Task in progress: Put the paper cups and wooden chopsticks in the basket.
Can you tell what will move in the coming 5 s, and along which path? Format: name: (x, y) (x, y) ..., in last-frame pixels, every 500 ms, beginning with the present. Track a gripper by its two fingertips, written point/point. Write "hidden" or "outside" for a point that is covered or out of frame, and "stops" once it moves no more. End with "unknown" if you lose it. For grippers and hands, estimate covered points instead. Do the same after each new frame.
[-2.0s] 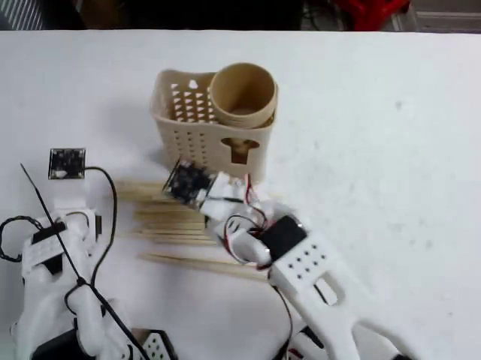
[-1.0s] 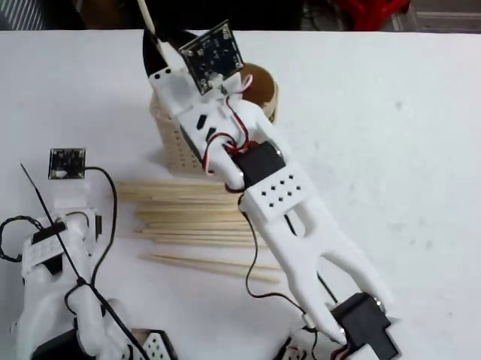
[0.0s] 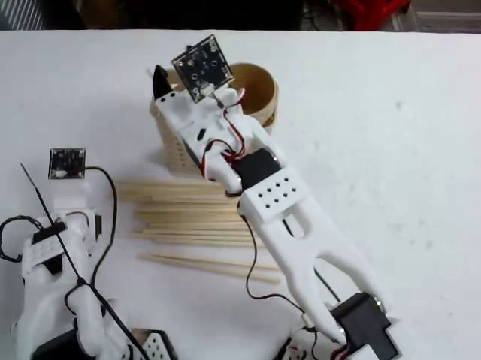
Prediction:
beige plastic basket: (213, 124) (213, 124) (200, 166) (202, 164) (197, 136) (194, 118) (194, 116) (193, 115) (195, 120) (198, 130) (201, 132)
stack of brown paper cups: (243, 96) (243, 96) (232, 174) (235, 174) (231, 120) (227, 86) (224, 83) (221, 80) (224, 91) (227, 108) (230, 112)
wooden chopstick: (171, 103) (177, 97) hidden (186, 201) (165, 155) (153, 123) (153, 113) (153, 103) (154, 110) (154, 128) (157, 123)
right gripper: (158, 65)/(188, 47) (210, 135)/(228, 119) (216, 204)/(223, 184) (215, 196)/(220, 187) (212, 149)/(219, 139) (214, 116)/(223, 107) (224, 106)/(234, 99) (234, 96)/(244, 92) (244, 96)/(255, 93) (251, 105)/(261, 103) (241, 114)/(258, 109)

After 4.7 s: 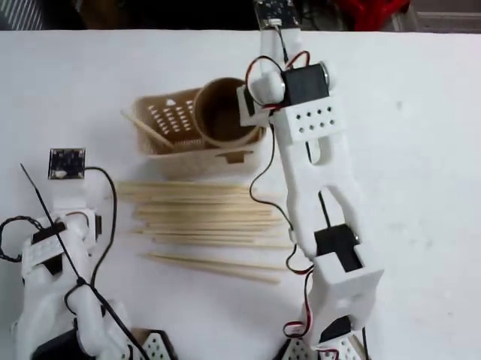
stack of brown paper cups: (228, 113) (231, 111) (235, 100) stops
wooden chopstick: (154, 135) (160, 116) (167, 105) stops
wooden chopstick: (218, 262) (218, 262) (218, 262) (218, 262) (218, 262) (218, 262) (219, 260) (221, 257) (220, 244) (203, 176) (168, 70)
right gripper: (253, 109)/(263, 107) (234, 118)/(255, 110) (232, 122)/(256, 113) (220, 193)/(233, 176) (224, 262)/(228, 242) (222, 270)/(224, 253) (222, 265)/(224, 253) (222, 261)/(224, 252) (219, 247)/(221, 241) (202, 181)/(206, 175) (164, 78)/(173, 72)

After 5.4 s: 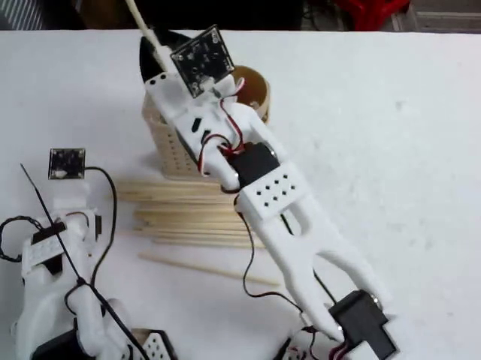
wooden chopstick: (156, 48) hidden (197, 133) stops
wooden chopstick: (209, 269) (209, 269) (209, 269) (209, 269) (209, 269) (209, 265) (210, 257) (210, 253) (210, 252) (207, 242) (184, 162)
right gripper: (144, 37)/(153, 31) (172, 116)/(185, 99) (210, 229)/(216, 211) (215, 273)/(216, 254) (214, 276)/(215, 258) (213, 273)/(213, 256) (214, 262)/(215, 247) (215, 259)/(215, 247) (210, 255)/(211, 249) (206, 245)/(208, 239) (185, 170)/(189, 163)

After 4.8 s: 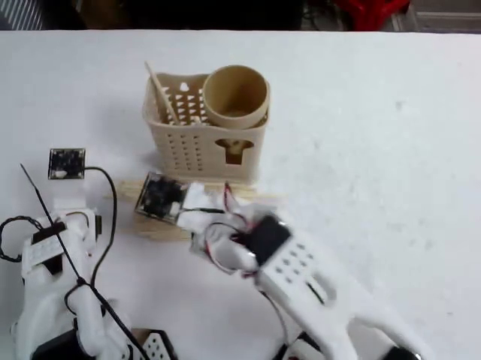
wooden chopstick: (203, 225) (156, 67) (144, 49) (158, 66) (172, 84) (183, 97) stops
pair of wooden chopsticks: (208, 224) (208, 224) (208, 224) (208, 224) (208, 224) (208, 224) (208, 224) (208, 224) (206, 209) (203, 184) (199, 159)
right gripper: (201, 228)/(204, 221) (160, 83)/(167, 76) (137, 43)/(146, 40) (160, 95)/(170, 87) (184, 146)/(195, 133) (203, 193)/(214, 177) (206, 224)/(210, 208) (206, 232)/(208, 218) (205, 215)/(208, 205) (203, 192)/(207, 183) (201, 168)/(207, 162)

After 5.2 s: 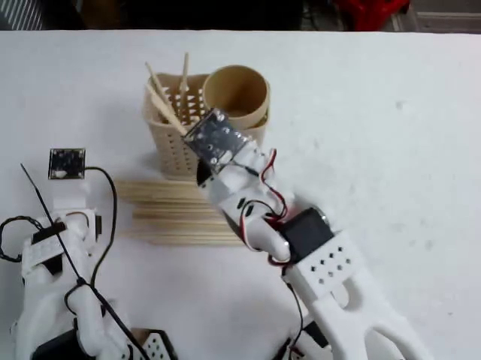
pair of wooden chopsticks: (198, 148) (177, 72) (167, 67) (156, 62) (159, 76) (171, 98) stops
right gripper: (201, 159)/(207, 153) (176, 83)/(186, 77) (160, 68)/(170, 62) (145, 53)/(154, 47) (155, 71)/(172, 58) (188, 146)/(202, 130) (208, 226)/(213, 207) (212, 250)/(214, 232) (211, 247)/(214, 230) (209, 242)/(212, 227) (210, 243)/(212, 231)

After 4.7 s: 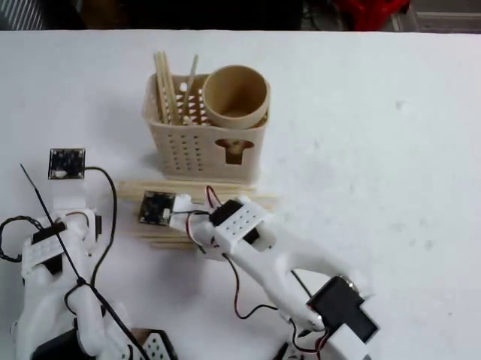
pair of wooden chopsticks: (213, 243) (213, 247) (214, 253) (214, 253) (214, 253) (214, 253) (214, 253) (214, 253) (215, 253) (218, 256) (219, 256)
wooden chopstick: (203, 217) (203, 220) (203, 223) (203, 223) (203, 224) (201, 226) (201, 227) (201, 228) (198, 225) (200, 213) (204, 192)
left gripper: (81, 219)/(90, 219) (81, 219)/(90, 219) (81, 219)/(90, 219) (78, 220)/(87, 220) (64, 226)/(73, 224) stops
right gripper: (209, 242)/(211, 228) (211, 243)/(213, 233) (217, 247)/(219, 240) (224, 236)/(228, 226) (209, 245)/(213, 228) (199, 240)/(203, 226) (204, 240)/(208, 225) (205, 238)/(209, 224) (194, 232)/(198, 220) (203, 220)/(207, 212) (210, 201)/(215, 194)

